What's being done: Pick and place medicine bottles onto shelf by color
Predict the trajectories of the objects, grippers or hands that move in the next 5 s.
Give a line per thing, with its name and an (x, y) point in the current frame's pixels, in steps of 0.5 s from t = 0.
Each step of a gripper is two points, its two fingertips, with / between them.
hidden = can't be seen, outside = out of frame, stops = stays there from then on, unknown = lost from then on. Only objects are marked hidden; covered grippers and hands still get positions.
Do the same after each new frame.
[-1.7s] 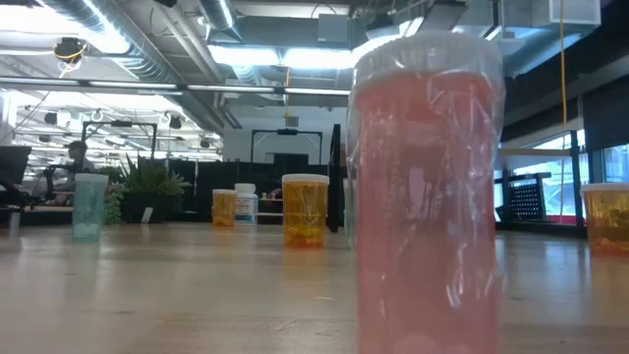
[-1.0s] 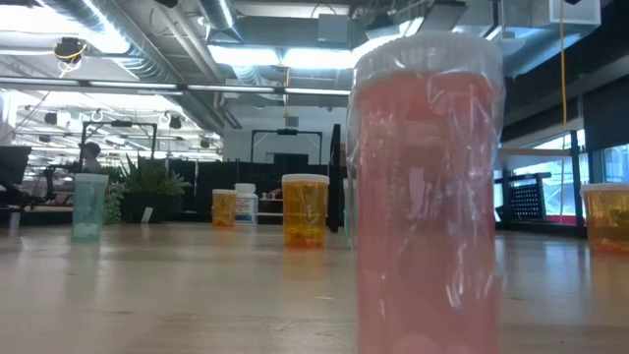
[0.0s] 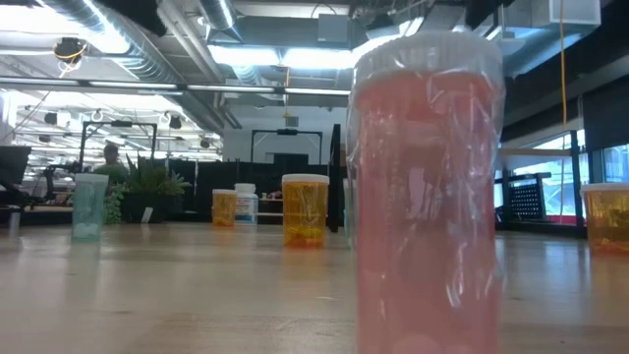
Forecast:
robot's right gripper: outside/(466, 20) (434, 72)/(412, 85) (379, 123)/(368, 133) (374, 140)/(365, 152) (364, 136)/(357, 148) (355, 131)/(349, 144) (357, 137)/(351, 148) (364, 142)/(354, 156) (368, 180)/(356, 182) (365, 192)/(354, 191) (359, 190)/(353, 190)

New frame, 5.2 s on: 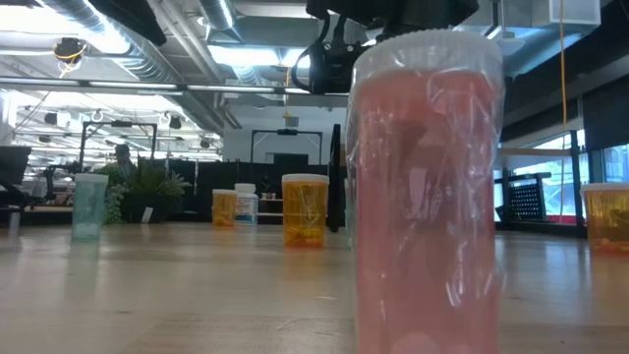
teal pill bottle: (362, 211) hidden hidden hidden hidden (362, 31) (362, 30) hidden hidden hidden hidden
robot's left gripper: (164, 44)/(154, 26) (164, 44)/(154, 26) (164, 44)/(154, 26) (164, 44)/(154, 26) (172, 45)/(166, 26) (184, 30)/(186, 16) (189, 24)/(195, 12) (196, 32)/(206, 23) (206, 44)/(224, 41) stops
robot's right gripper: (359, 190)/(355, 191) (361, 191)/(357, 191) (359, 149)/(353, 152) (357, 99)/(352, 105) (347, 35)/(345, 43) (359, 21)/(361, 27) (368, 60)/(370, 64) (382, 88)/(388, 91) (387, 113)/(394, 114) (388, 119)/(395, 120) (391, 127)/(398, 127)

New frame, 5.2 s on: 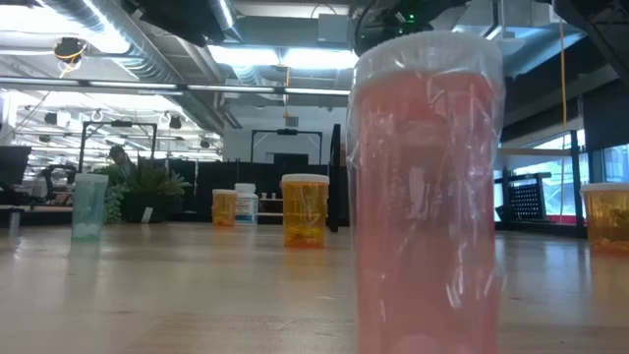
robot's left gripper: (206, 46)/(223, 42) (206, 46)/(223, 42) (206, 46)/(223, 42) (206, 46)/(223, 43) (206, 46)/(223, 43) (206, 46)/(223, 43) (205, 47)/(223, 42) (199, 57)/(214, 49) (178, 40)/(183, 22) (165, 29)/(145, 9) (239, 13)/outside
robot's right gripper: (391, 128)/(397, 128) (391, 128)/(397, 128) (388, 128)/(395, 128) (389, 128)/(397, 128) (390, 126)/(398, 125) (386, 106)/(395, 106) (378, 73)/(383, 75) (379, 8)/(380, 16) outside outside outside

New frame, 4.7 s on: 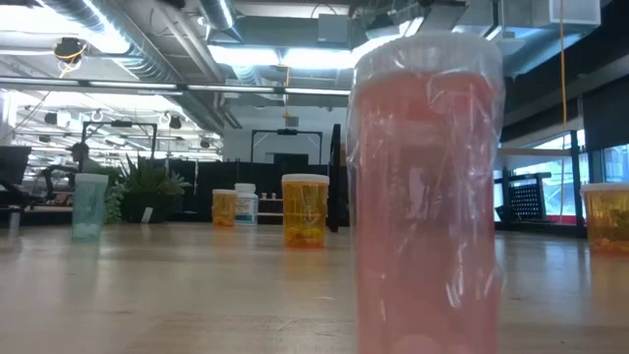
orange pill bottle: (305, 210) (305, 210) (305, 210) (305, 210) (305, 210) (305, 210) (305, 210) (305, 210) (305, 210) (305, 209) (310, 140)
robot's left gripper: (184, 9)/outside (265, 35)/(241, 9) (307, 114)/(294, 98) (313, 167)/(301, 159) (318, 185)/(309, 184) (315, 201)/(306, 202) (315, 201)/(304, 202) (316, 198)/(309, 203) (316, 198)/(309, 203) (314, 198)/(310, 200) (316, 108)/(317, 99)
robot's right gripper: outside outside/(439, 1) stops

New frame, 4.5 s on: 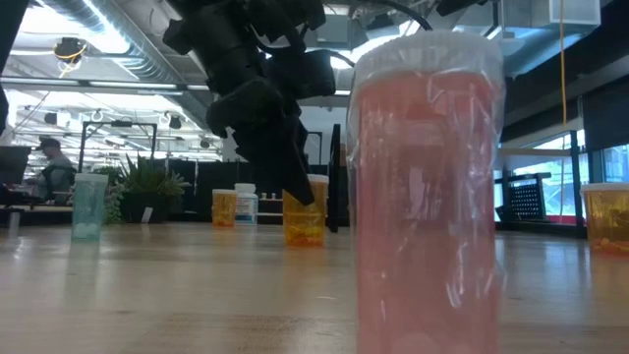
orange pill bottle: (305, 209) (310, 140) (314, 71) (319, 2) hidden hidden hidden hidden hidden hidden hidden
robot's left gripper: (314, 198)/(310, 200) (316, 108)/(317, 99) (315, 24)/(318, 14) outside (347, 45)/(352, 41) (365, 92)/(369, 90) (365, 113)/(370, 112) stops
robot's right gripper: outside/(441, 2) outside/(440, 3) outside outside outside/(443, 4) outside/(446, 8) (449, 1)/(447, 9) (439, 3)/(443, 6) (440, 3)/(443, 7) (447, 1)/(446, 9) (447, 1)/(446, 9)

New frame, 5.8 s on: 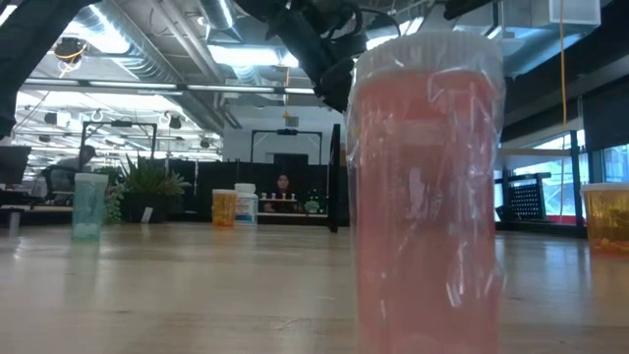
robot's left gripper: (358, 119)/(362, 118) (357, 118)/(364, 118) (356, 116)/(363, 117) (356, 102)/(364, 103) (359, 81)/(365, 80) (348, 89)/(350, 91) (352, 118)/(352, 118) (351, 121)/(351, 121) (355, 118)/(355, 118) (355, 115)/(355, 115) (357, 108)/(357, 108)

